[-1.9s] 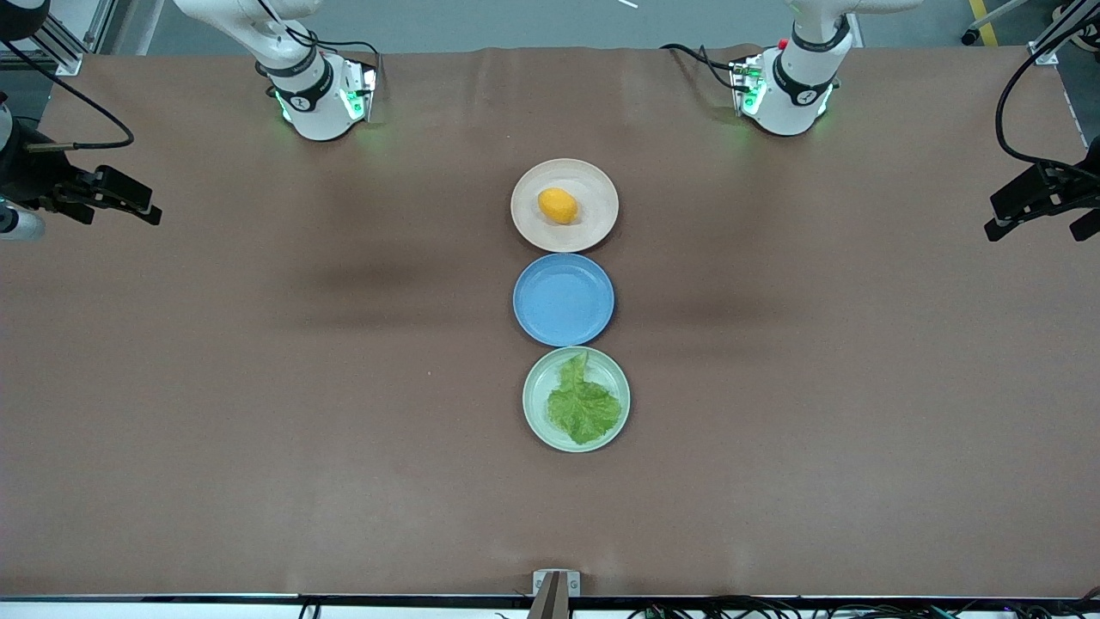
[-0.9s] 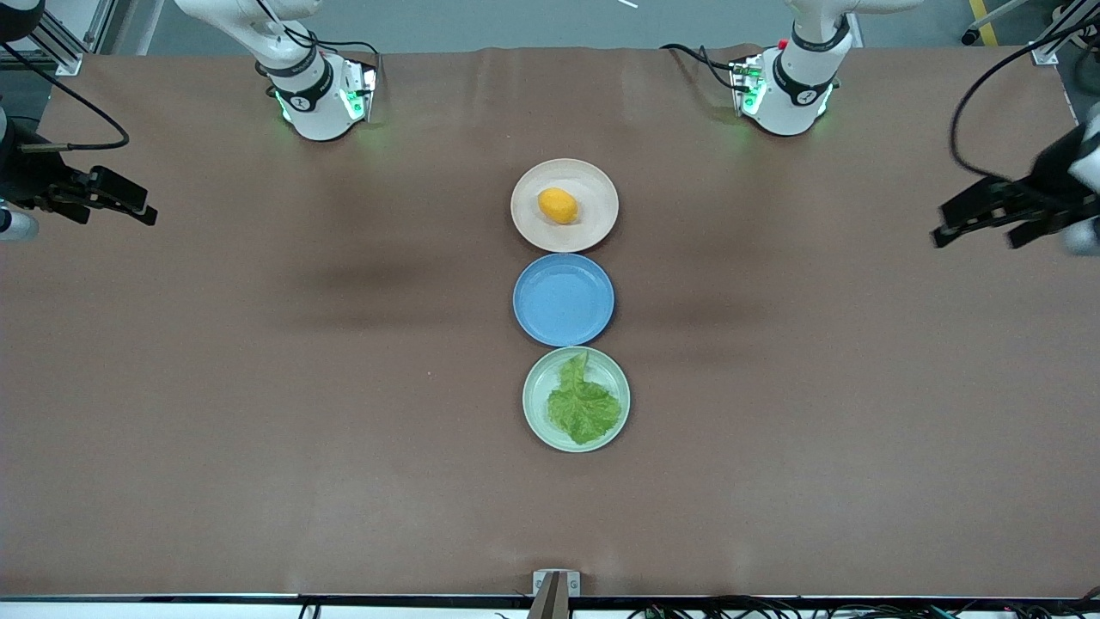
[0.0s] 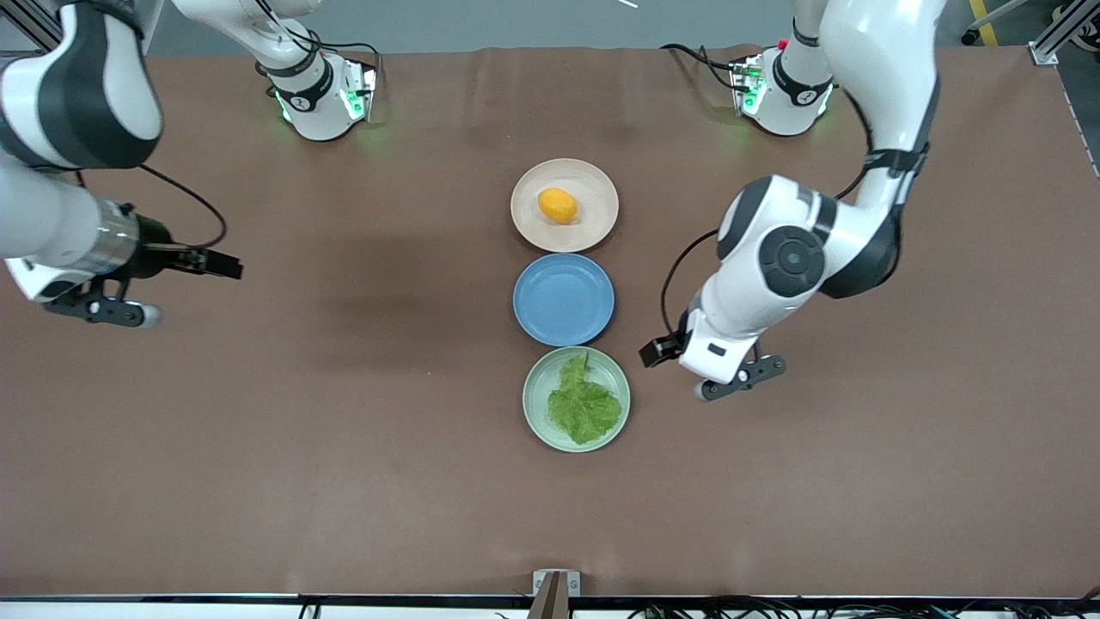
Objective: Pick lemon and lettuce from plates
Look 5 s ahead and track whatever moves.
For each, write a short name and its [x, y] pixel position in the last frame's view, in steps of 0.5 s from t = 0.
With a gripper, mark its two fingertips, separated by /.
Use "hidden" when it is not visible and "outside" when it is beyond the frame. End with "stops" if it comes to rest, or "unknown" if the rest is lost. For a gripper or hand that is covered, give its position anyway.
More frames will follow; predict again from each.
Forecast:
yellow lemon: [557, 205] [557, 205] [557, 205] [557, 205] [557, 205] [557, 204] [557, 203] [549, 209] [531, 216] [512, 223] [495, 229]
green lettuce leaf: [583, 402] [583, 402] [583, 402] [583, 402] [583, 402] [583, 402] [583, 402] [586, 402] [635, 383] [691, 360] [744, 340]
robot's left gripper: [654, 361]/[702, 344] [607, 397]/[643, 370] [586, 397]/[621, 376] [588, 398]/[614, 381] [587, 399]/[612, 381] [584, 396]/[607, 380] [585, 392]/[600, 382] [588, 389]/[589, 388] [581, 399]/[583, 398] [655, 368]/[656, 367] [743, 326]/[745, 325]
robot's right gripper: [182, 263]/[237, 272] [332, 218]/[374, 250] [477, 172]/[496, 213] [528, 183]/[531, 224] [553, 187]/[554, 226] [557, 182]/[559, 220] [557, 185]/[560, 221] [553, 196]/[561, 224] [512, 206]/[531, 234] [512, 206]/[531, 234] [487, 211]/[511, 237]

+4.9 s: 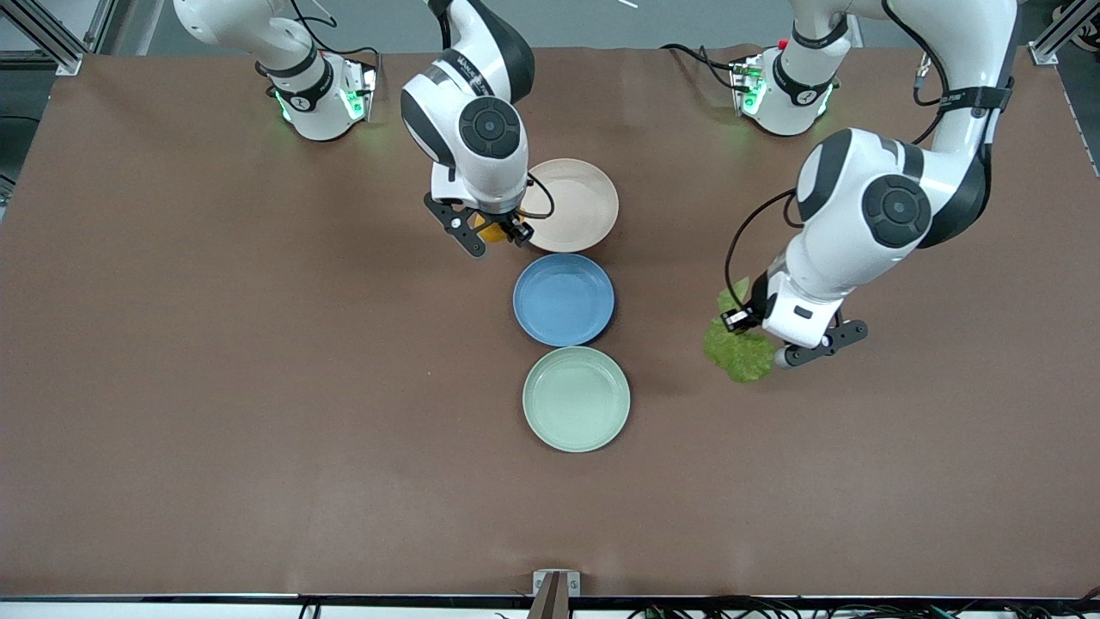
yellow lemon: [495, 229] [491, 233] [488, 236] [486, 238] [449, 281] [346, 342] [303, 368] [297, 370] [297, 356] [300, 340] [303, 336]
green lettuce leaf: [741, 340] [770, 335] [787, 329] [790, 322] [783, 328] stops
robot's left gripper: [736, 330]/[738, 329] [779, 321]/[781, 321] [791, 313]/[792, 313] [795, 308]/[798, 308] [801, 298]/[838, 298] [895, 259]/[951, 257] [952, 240]/[1016, 238] [963, 236]/[1033, 236] [965, 238]/[1034, 238] [971, 237]/[1042, 237] [974, 237]/[1045, 237]
robot's right gripper: [487, 211]/[511, 237] [485, 215]/[511, 240] [485, 215]/[511, 240] [482, 224]/[509, 246] [435, 273]/[464, 291] [334, 335]/[368, 344] [287, 368]/[320, 366] [280, 371]/[313, 366] [282, 360]/[315, 355] [283, 343]/[315, 338] [243, 350]/[290, 343]

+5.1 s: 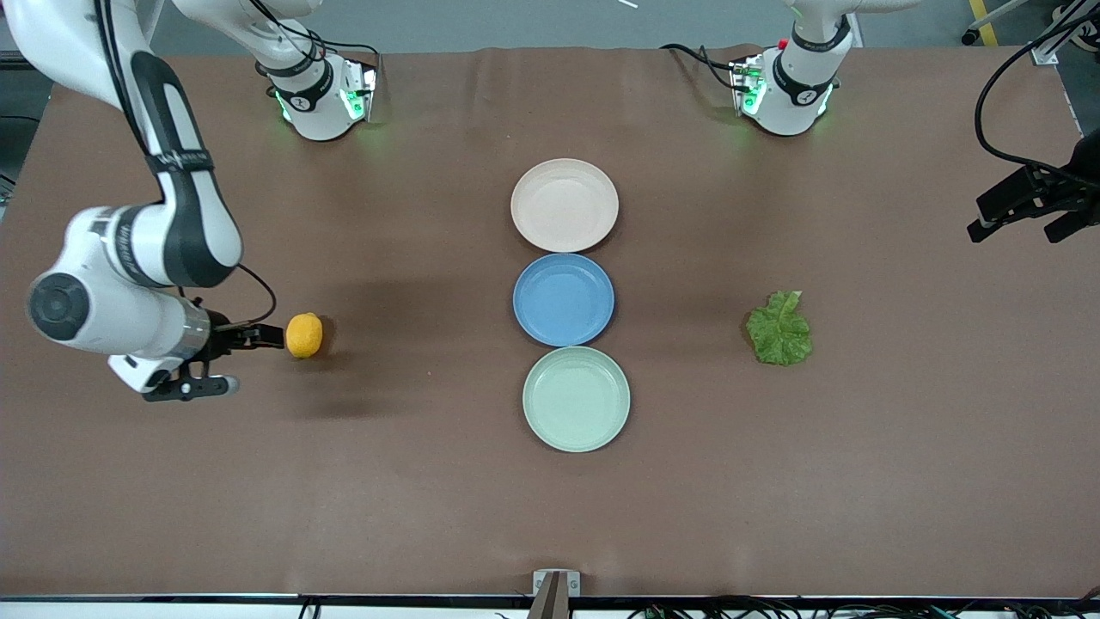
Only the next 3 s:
robot's right gripper: [229, 348]/[278, 343] [164, 330]/[222, 326] [129, 325]/[190, 324] [119, 296]/[184, 294] [122, 260]/[185, 258] [119, 240]/[183, 237] [117, 233]/[181, 230]

